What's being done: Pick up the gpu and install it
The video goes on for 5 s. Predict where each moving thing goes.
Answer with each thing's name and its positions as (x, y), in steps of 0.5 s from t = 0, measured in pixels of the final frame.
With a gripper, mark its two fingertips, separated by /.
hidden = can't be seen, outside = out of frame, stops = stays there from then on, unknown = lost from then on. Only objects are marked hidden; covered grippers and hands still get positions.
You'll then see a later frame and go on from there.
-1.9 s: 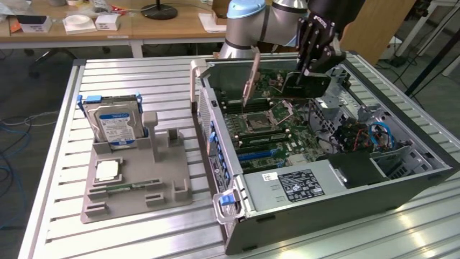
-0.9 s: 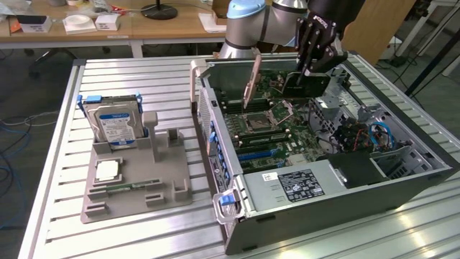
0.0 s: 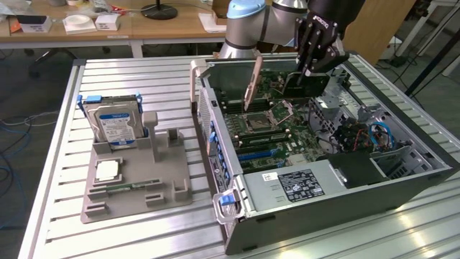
graphics card with metal bracket: (289, 85) (289, 85) (289, 85) (289, 87) (287, 91) (285, 95) (284, 99) (283, 102) (282, 106) (281, 108) (280, 110)
gripper: (297, 80)/(301, 85) (297, 80)/(301, 85) (297, 80)/(301, 85) (297, 82)/(301, 87) (296, 86)/(300, 91) (295, 89)/(298, 95) (293, 93)/(297, 98) (291, 97)/(295, 102) (290, 100)/(293, 105) (289, 103)/(292, 108) (288, 105)/(291, 110)

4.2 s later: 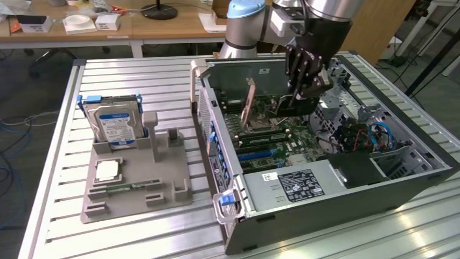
graphics card with metal bracket: (281, 107) (280, 109) (279, 111) (278, 113) (278, 115) (276, 118) (275, 121) stops
gripper: (290, 101)/(293, 107) (289, 104)/(292, 109) (288, 106)/(291, 111) (287, 108)/(290, 114) (287, 111)/(290, 116) (286, 113)/(289, 118) (285, 116)/(288, 121) stops

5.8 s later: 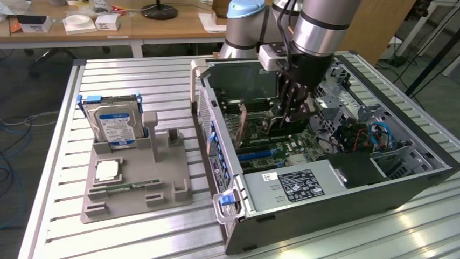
graphics card with metal bracket: (271, 128) (270, 130) (268, 131) (267, 133) (266, 134) (265, 135) (263, 137) (262, 140) (261, 142) stops
gripper: (281, 122)/(284, 127) (280, 123)/(283, 128) (277, 124)/(280, 130) (275, 127)/(277, 133) (273, 129)/(276, 134) (272, 130)/(275, 135) (271, 132)/(274, 138) (268, 135)/(271, 140) (266, 136)/(268, 142) stops

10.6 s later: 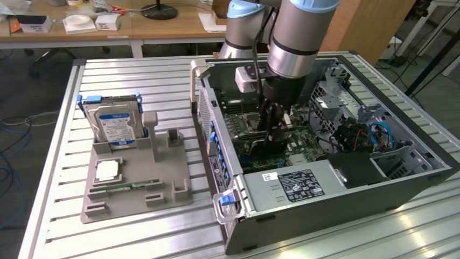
gripper: (262, 132)/(268, 145) (263, 135)/(266, 142) (265, 138)/(265, 139) (265, 138)/(265, 138) (265, 138)/(265, 138) (265, 138)/(265, 138) (265, 136)/(265, 136) (264, 135)/(264, 135) (261, 135)/(261, 135) (256, 135)/(256, 136) (252, 136)/(252, 136)

